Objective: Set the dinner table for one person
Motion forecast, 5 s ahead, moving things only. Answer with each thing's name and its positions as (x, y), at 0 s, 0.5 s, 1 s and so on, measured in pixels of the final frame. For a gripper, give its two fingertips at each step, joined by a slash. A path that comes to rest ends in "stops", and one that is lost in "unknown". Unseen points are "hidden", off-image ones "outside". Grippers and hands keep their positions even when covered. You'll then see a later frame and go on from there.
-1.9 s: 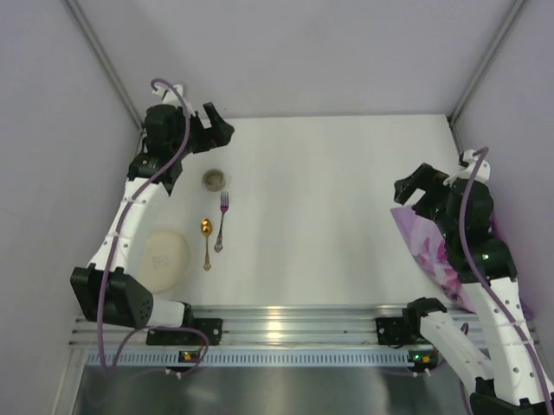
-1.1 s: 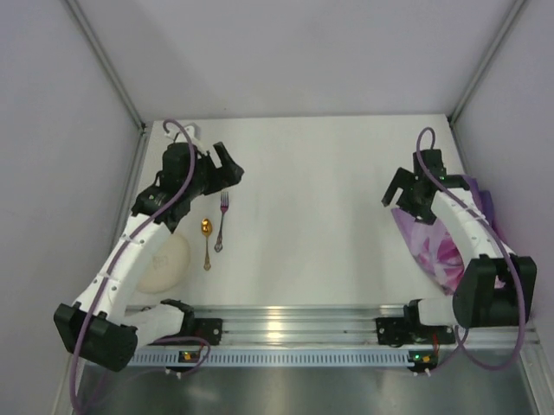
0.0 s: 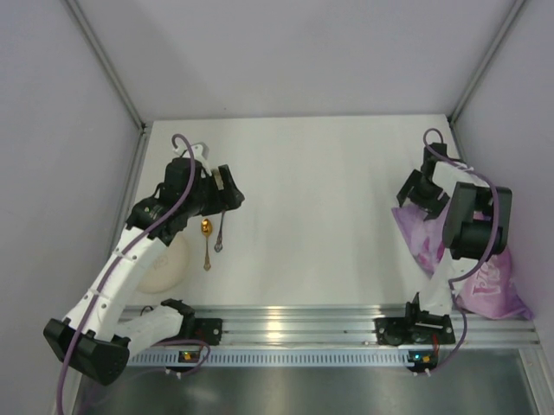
purple Elsa placemat: (462, 247) (457, 250) (373, 229) (352, 228) (351, 228) (351, 228) (329, 230) (319, 233) stops
robot's left gripper: (216, 203)/(243, 197) (216, 204)/(243, 199) (209, 204)/(236, 197) (207, 207)/(234, 200) (269, 224)/(293, 224) (284, 222)/(307, 221) (263, 225)/(284, 219) (251, 232)/(272, 225) (247, 220)/(270, 214) (217, 208)/(241, 202) (206, 222)/(222, 219)
robot's right gripper: (401, 207)/(424, 219) (398, 210)/(398, 211) (293, 235)/(294, 235) (267, 227)/(295, 224) (322, 226)/(350, 227) (355, 237)/(356, 237) (358, 239)/(358, 240) (355, 239)/(363, 239) (347, 238)/(370, 240) (348, 244)/(371, 245) (349, 248)/(371, 249)

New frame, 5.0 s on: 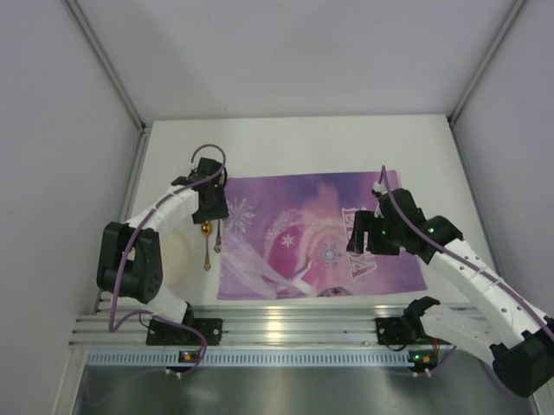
iridescent fork: (219, 221) (219, 221) (219, 221) (220, 221) (220, 221) (217, 217) (211, 205) (224, 206) (245, 235) (252, 245) (252, 244)
robot's left gripper: (206, 222)/(222, 219) (211, 218)/(222, 217) (212, 219)/(219, 218) (214, 217)/(220, 216) (216, 216)/(222, 215) (219, 217)/(220, 217) (208, 204)/(208, 204) (228, 197)/(228, 197) (252, 232)/(252, 232) (251, 240)/(254, 239) (241, 236)/(266, 234)

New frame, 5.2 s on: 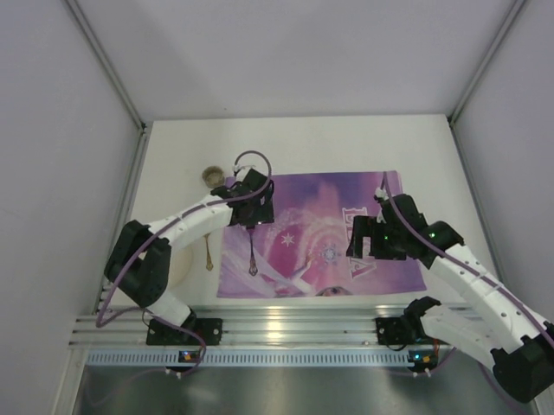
gold spoon: (207, 242) (207, 242) (207, 242) (210, 237) (212, 232) (209, 224) (240, 214) (316, 217) (378, 235) stops
robot's left gripper: (238, 222)/(266, 219) (184, 214)/(210, 205) (196, 243)/(212, 239) (207, 236)/(212, 234) (211, 230)/(211, 230) (207, 231)/(207, 231) (212, 197)/(212, 197) (329, 215)/(329, 215) (380, 227)/(380, 227) (375, 229)/(385, 229) (316, 191)/(329, 187)
robot's right gripper: (348, 253)/(378, 254) (349, 251)/(379, 252) (349, 252)/(378, 253) (349, 253)/(378, 254) (348, 254)/(378, 255) (348, 254)/(378, 255) (348, 252)/(378, 253) (370, 215)/(403, 223) (394, 225)/(429, 239) (396, 233)/(431, 247) (392, 234)/(427, 246)

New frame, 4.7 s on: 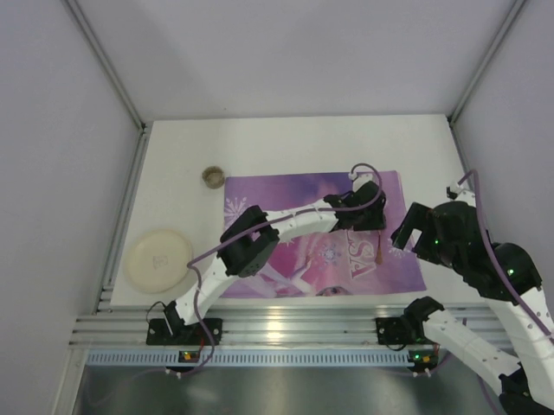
small beige cup: (213, 177) hidden (213, 177) (213, 178) (215, 178) (246, 175) (299, 192) (348, 204) (366, 201) stops
robot's left gripper: (371, 227)/(384, 225) (242, 166)/(254, 158) (198, 187)/(208, 178) (202, 187)/(210, 180) (208, 184)/(208, 184) (220, 171)/(221, 170) (297, 198)/(298, 198) (346, 202)/(347, 202) (355, 200)/(359, 200) (356, 198)/(372, 197) (297, 169)/(316, 164)
robot's right gripper: (394, 234)/(429, 247) (388, 235)/(423, 246) (377, 227)/(411, 237) (370, 223)/(404, 233) (370, 221)/(404, 233) (372, 222)/(405, 233) (374, 226)/(408, 236) (378, 232)/(412, 242) (386, 239)/(421, 249) stops

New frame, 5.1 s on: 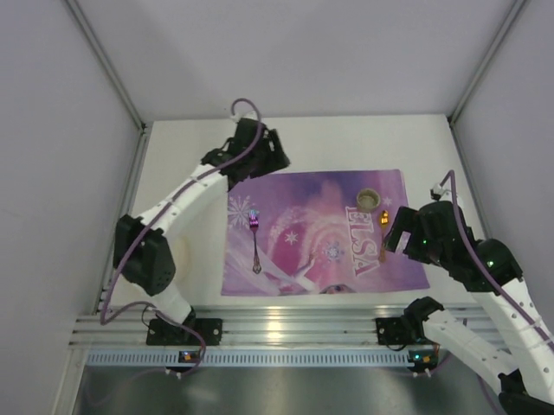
purple Elsa placemat: (320, 233) (320, 233) (320, 233) (320, 233) (320, 233) (328, 234) (332, 234) stops
iridescent fork: (255, 241) (255, 241) (255, 241) (255, 241) (255, 241) (278, 244) (288, 245) (292, 245) stops
cream plate: (158, 260) (158, 260) (158, 260) (158, 259) (217, 228) (285, 227) (297, 228) (294, 228) (261, 225) (215, 236) (185, 244)
robot's left gripper: (271, 169)/(290, 163) (180, 230)/(197, 219) (181, 238)/(191, 231) (185, 246)/(185, 246) (235, 199)/(235, 199) (320, 218)/(320, 218) (334, 221)/(334, 221) (328, 219)/(328, 219) (286, 210)/(286, 210) (244, 228)/(244, 228) (197, 237)/(205, 235)
robot's right gripper: (386, 239)/(421, 249) (376, 239)/(409, 247) (376, 240)/(410, 247) (377, 240)/(411, 247) (372, 238)/(405, 245) (372, 240)/(406, 246) (380, 243)/(414, 251) (380, 244)/(415, 252) (383, 247)/(418, 255) stops

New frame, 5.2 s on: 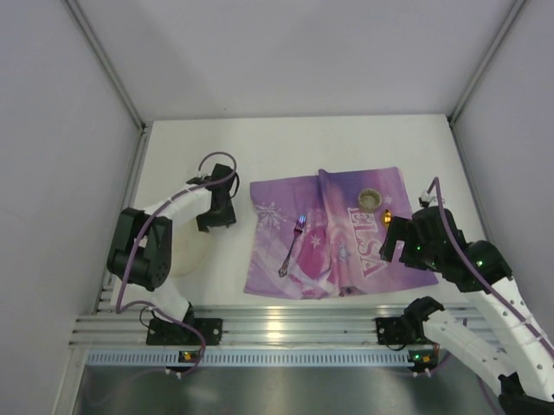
purple Elsa placemat: (336, 234) (336, 234) (335, 234) (321, 233) (314, 233) stops
iridescent fork: (293, 246) (292, 245) (291, 245) (265, 242) (258, 243) stops
gold spoon: (388, 234) (388, 234) (388, 234) (382, 234) (378, 235) stops
cream plate: (177, 247) (204, 238) (204, 238) (198, 239) (183, 242) (167, 246) (167, 246) (164, 234) (170, 203) (239, 202) (276, 220)
robot's left gripper: (208, 231)/(226, 227) (251, 228)/(267, 226) (263, 224)/(263, 224) (233, 225)/(233, 225) (210, 229)/(229, 225) (194, 218)/(214, 215) (189, 240)/(203, 238) (189, 242)/(189, 242) (198, 195)/(198, 195) (269, 191)/(269, 191) (323, 232)/(323, 232)

